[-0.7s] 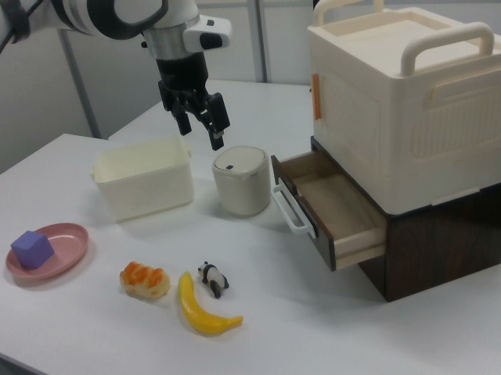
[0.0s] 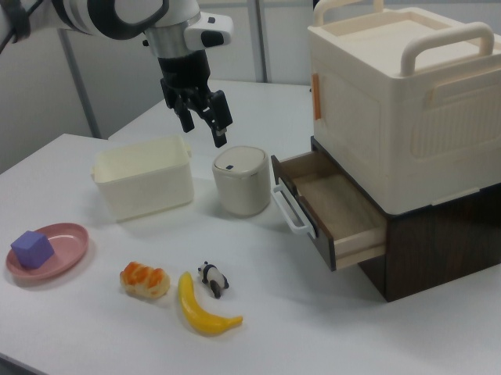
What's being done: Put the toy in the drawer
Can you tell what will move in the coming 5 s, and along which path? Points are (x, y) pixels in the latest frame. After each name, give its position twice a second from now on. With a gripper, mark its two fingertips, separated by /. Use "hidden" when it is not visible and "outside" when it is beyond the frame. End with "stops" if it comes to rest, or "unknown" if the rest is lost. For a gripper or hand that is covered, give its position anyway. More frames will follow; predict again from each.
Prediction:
panda toy: (213, 279) (213, 279) (213, 279) (213, 279) (213, 279) (213, 279) (213, 279) (213, 279) (212, 275) (211, 270) (211, 265)
gripper: (221, 144)/(192, 131) (220, 144)/(191, 131) (221, 145)/(193, 130) (225, 145)/(194, 133) (225, 164)/(193, 155) (235, 211)/(201, 208) (235, 236)/(200, 237) (230, 258)/(197, 261) (229, 266)/(197, 271) (224, 280)/(200, 285) (221, 278)/(207, 280)

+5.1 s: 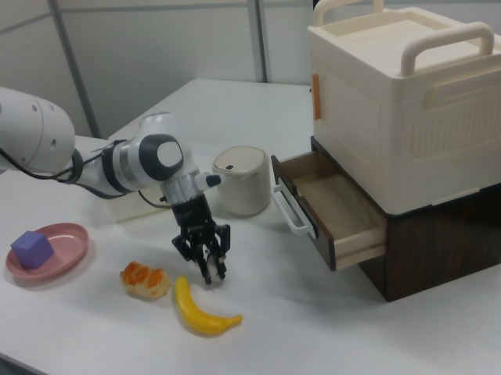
panda toy: (211, 265) (230, 218) (250, 172) (282, 161) (314, 177) (341, 219) (345, 225) stops
gripper: (223, 274)/(208, 277) (235, 217)/(222, 216) (261, 181)/(248, 177) (297, 170)/(284, 165) (337, 175)/(324, 168) (354, 183)/(326, 169) (355, 178)/(325, 163) (308, 167)/(280, 152) (255, 156)/(228, 141) (240, 150)/(212, 137) (234, 146)/(201, 134)

